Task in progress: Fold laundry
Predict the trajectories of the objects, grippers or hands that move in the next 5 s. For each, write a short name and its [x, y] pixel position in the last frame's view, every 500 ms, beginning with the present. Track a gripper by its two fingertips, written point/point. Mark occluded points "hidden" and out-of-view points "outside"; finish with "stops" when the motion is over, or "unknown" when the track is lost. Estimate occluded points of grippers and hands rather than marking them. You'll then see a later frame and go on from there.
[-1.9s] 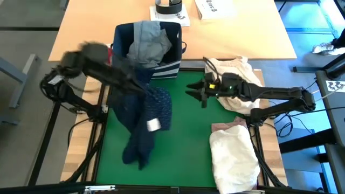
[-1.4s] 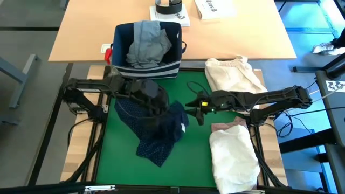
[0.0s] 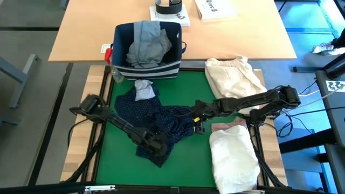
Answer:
navy dotted shirt: [152, 121] [151, 119] [150, 118] [149, 116] [149, 116] [150, 116] [151, 115] stops
robot's left gripper: [160, 148]/[163, 153] [157, 149]/[157, 150] [144, 134]/[144, 134] [128, 111]/[128, 111] [129, 110]/[129, 110] [130, 110]/[131, 110] [130, 109]/[131, 113] [150, 119]/[151, 124] [171, 126]/[173, 130] [176, 120]/[178, 124] [170, 125]/[170, 125]
robot's right gripper: [189, 124]/[189, 117] [192, 125]/[192, 118] [191, 129]/[190, 122] [188, 132]/[188, 125] [184, 131]/[183, 125] [186, 127]/[186, 126] [185, 119]/[185, 119] [186, 98]/[186, 98] stops

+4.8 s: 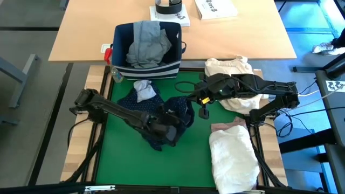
navy dotted shirt: [156, 113] [149, 112] [143, 110] [142, 112] [141, 113] [141, 113] [144, 111] [153, 106] [162, 102] [162, 96] [166, 104]
robot's left gripper: [177, 119]/[177, 121] [150, 118]/[150, 118] [132, 98]/[132, 98] [135, 118]/[135, 118] [129, 129]/[129, 129] [129, 129]/[129, 129] [127, 129]/[127, 129] [123, 120]/[123, 120] [111, 88]/[111, 89] [95, 52]/[95, 53] [109, 73]/[109, 73]
robot's right gripper: [186, 99]/[186, 99] [181, 98]/[181, 98] [173, 105]/[174, 100] [172, 114]/[172, 107] [166, 121]/[165, 114] [161, 122]/[160, 115] [163, 109]/[163, 108] [187, 96]/[187, 95] [216, 83]/[216, 83] [223, 65]/[223, 65] [225, 69]/[225, 69]

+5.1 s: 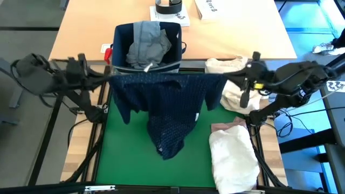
navy dotted shirt: [167, 106] [169, 136] [171, 160] [174, 154] [176, 130] [171, 131] [167, 134] [167, 134] [167, 134] [168, 133] [173, 135]
robot's left gripper: [112, 78]/[112, 79] [127, 122]/[127, 122] [114, 178]/[113, 178] [93, 103]/[93, 103] [120, 83]/[121, 83] [128, 93]/[128, 94] [129, 100]/[130, 100] [130, 100]/[130, 100] [130, 100]/[130, 100] [130, 102]/[130, 102] [133, 119]/[133, 119]
robot's right gripper: [223, 76]/[223, 76] [212, 120]/[212, 120] [244, 179]/[244, 179] [261, 128]/[261, 128] [232, 95]/[232, 95] [214, 97]/[214, 96] [200, 106]/[200, 106] [179, 118]/[181, 112] [176, 113]/[177, 109] [181, 100]/[181, 100] [213, 97]/[213, 97]

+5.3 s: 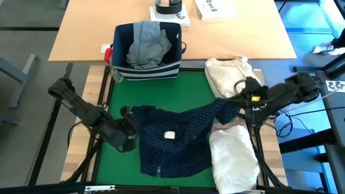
navy dotted shirt: [176, 140] [175, 140] [174, 140] [174, 140] [174, 140] [174, 140] [172, 133] [168, 107] [164, 71] [162, 90] [149, 157]
robot's left gripper: [143, 127]/[143, 128] [159, 137]/[159, 138] [147, 138]/[147, 143] [146, 138]/[147, 142] [150, 134]/[151, 138] [143, 130]/[143, 130] [132, 104]/[132, 105] [103, 55]/[103, 55] [83, 35]/[83, 35] [96, 76]/[96, 76] [67, 109]/[67, 109]
robot's right gripper: [225, 102]/[225, 102] [220, 116]/[220, 116] [220, 117]/[220, 116] [220, 115]/[220, 114] [219, 113]/[219, 113] [218, 113]/[218, 113] [218, 99]/[218, 99] [245, 56]/[245, 56] [260, 42]/[260, 42] [240, 78]/[240, 78] [265, 144]/[265, 144]

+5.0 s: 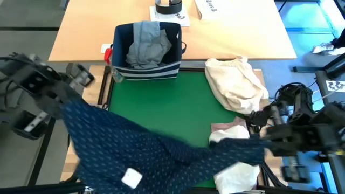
navy dotted shirt: [149, 157] [162, 140] [156, 129] [156, 130] [155, 130] [156, 131] [156, 142] [157, 150] stops
robot's left gripper: [67, 109]/[67, 109] [109, 69]/[109, 70] [116, 78]/[116, 79] [116, 82]/[117, 83] [121, 99]/[123, 102] [134, 139]/[135, 142] [135, 164]/[136, 168] [135, 176]/[135, 180] [138, 131]/[138, 136] stops
robot's right gripper: [265, 144]/[265, 144] [242, 92]/[242, 92] [214, 94]/[214, 94] [209, 91]/[209, 91] [197, 102]/[200, 99] [189, 140]/[190, 135] [193, 158]/[194, 152] [198, 170]/[196, 163] [180, 134]/[180, 127] [172, 136]/[172, 130] [173, 136]/[172, 132]

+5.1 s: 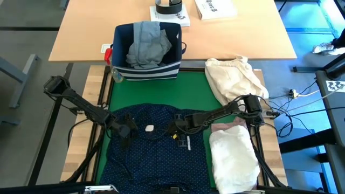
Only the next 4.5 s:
navy dotted shirt: [157, 151] [157, 151] [158, 146] [158, 142] stops
robot's left gripper: [137, 133]/[137, 135] [139, 125]/[139, 125] [138, 92]/[138, 92] [136, 82]/[137, 84] [141, 109]/[142, 113] [137, 128]/[137, 131] [138, 124]/[138, 128] [128, 119]/[128, 119] [112, 102]/[112, 102] [110, 99]/[111, 102]
robot's right gripper: [173, 135]/[172, 132] [170, 123]/[170, 123] [179, 91]/[179, 91] [184, 79]/[186, 78] [174, 106]/[175, 101] [179, 133]/[181, 128] stops

